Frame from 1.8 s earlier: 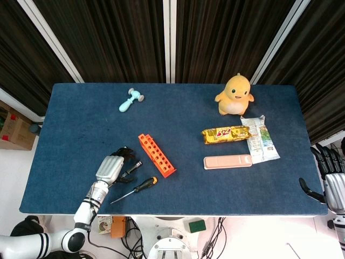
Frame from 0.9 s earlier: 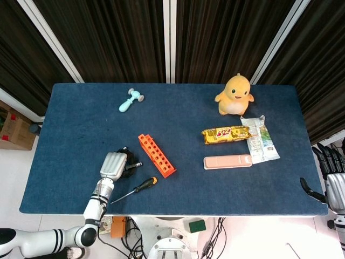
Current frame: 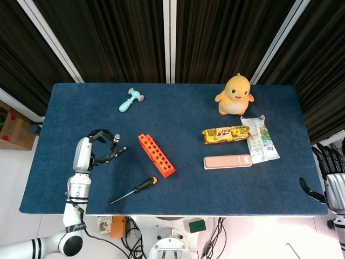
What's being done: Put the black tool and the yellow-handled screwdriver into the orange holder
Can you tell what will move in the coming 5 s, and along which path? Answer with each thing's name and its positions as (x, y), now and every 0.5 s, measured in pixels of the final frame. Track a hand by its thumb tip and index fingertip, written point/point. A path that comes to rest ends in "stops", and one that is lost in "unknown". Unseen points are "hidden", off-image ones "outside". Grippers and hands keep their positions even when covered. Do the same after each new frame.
black screwdriver with silver cap: (114, 147) (132, 138) (148, 141) (149, 139) (147, 139) (148, 142) (150, 145) stops
left robot hand: (116, 147)/(115, 140) (133, 138)/(131, 130) (149, 141)/(147, 135) (150, 140)/(148, 133) (148, 140)/(146, 134) (149, 143)/(147, 137) (149, 144)/(149, 138) (146, 142)/(146, 135) (130, 142)/(126, 131) (128, 165)/(127, 151) (132, 188)/(134, 173)

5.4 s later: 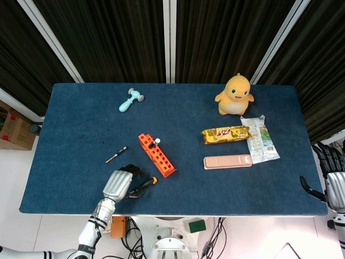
yellow and black handled screwdriver: (139, 188) (138, 188) (137, 187) (134, 178) (121, 162) (123, 151) (137, 147) (153, 144) (155, 142) stops
left robot hand: (144, 191)/(143, 175) (149, 191)/(148, 178) (147, 188)/(148, 181) (141, 183)/(142, 175) (126, 167)/(124, 159) (126, 155)/(123, 148) (139, 150)/(136, 144) (153, 148)/(151, 142) (155, 146)/(153, 141) stops

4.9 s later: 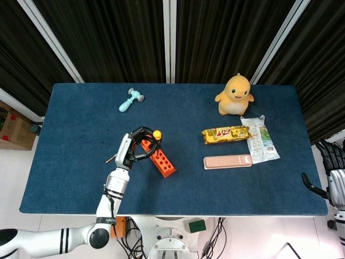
yellow and black handled screwdriver: (157, 142) (157, 146) (155, 148) (155, 149) (156, 154) stops
left robot hand: (156, 146)/(155, 141) (156, 150)/(155, 145) (154, 151)/(153, 147) (153, 153)/(152, 147) (155, 159)/(152, 149) (153, 158)/(151, 148) (127, 152)/(119, 141) (115, 162)/(114, 147) (123, 162)/(124, 147) (125, 154)/(124, 147) (121, 151)/(121, 145)

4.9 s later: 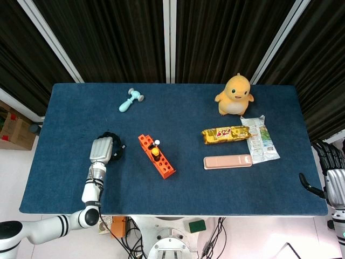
small thin black screwdriver: (117, 153) (117, 152) (119, 144) (123, 131) (132, 133) (138, 133) (137, 134) (139, 135) (141, 136) stops
left robot hand: (121, 151)/(121, 145) (121, 152)/(121, 146) (121, 144)/(121, 139) (119, 130)/(118, 127) (129, 132)/(129, 129) (134, 133)/(134, 129) (133, 133)/(133, 130) (135, 136)/(136, 131) (137, 141)/(136, 131) (118, 148)/(114, 133) (91, 153)/(89, 137)

